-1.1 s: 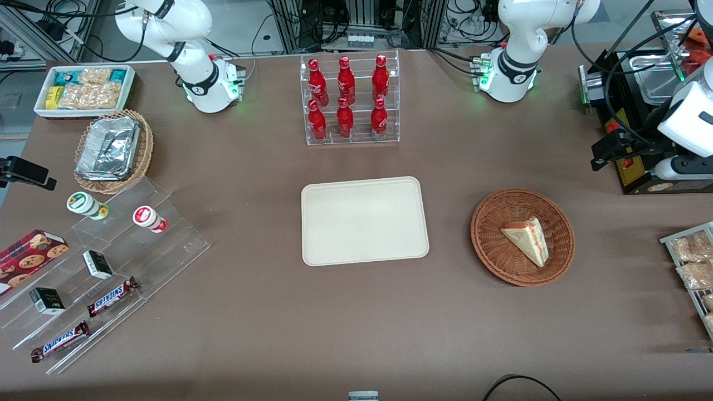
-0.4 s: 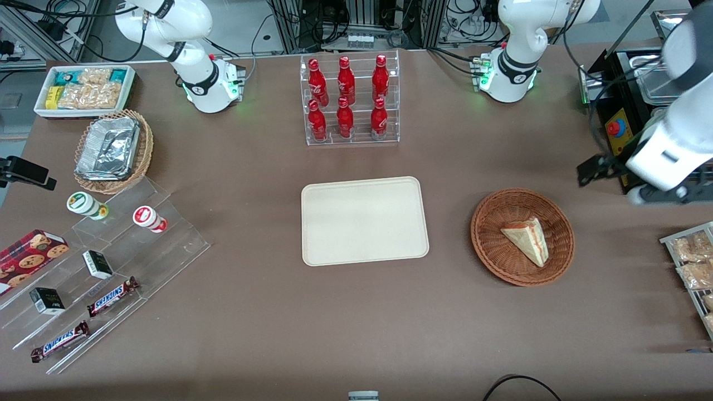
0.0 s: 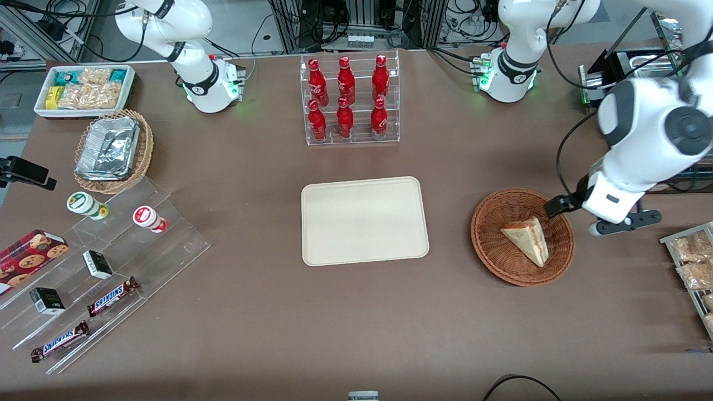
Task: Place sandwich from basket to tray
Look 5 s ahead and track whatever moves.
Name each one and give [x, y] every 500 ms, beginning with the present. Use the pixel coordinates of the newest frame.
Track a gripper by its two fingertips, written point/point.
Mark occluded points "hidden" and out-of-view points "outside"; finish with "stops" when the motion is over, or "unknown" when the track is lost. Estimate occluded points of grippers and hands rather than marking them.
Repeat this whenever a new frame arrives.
triangular sandwich: [528, 239] [528, 239] [528, 239] [528, 235] [506, 231] [451, 225] [395, 220] [360, 216] stops
robot gripper: [584, 221]/[595, 229] [561, 224]/[572, 234] [545, 232]/[555, 243] [541, 228]/[551, 239] [515, 224]/[525, 233] [453, 220]/[465, 226] [392, 217]/[406, 219] [352, 210]/[368, 208] [351, 196]/[370, 193] [411, 180]/[431, 179] [556, 167]/[574, 170]

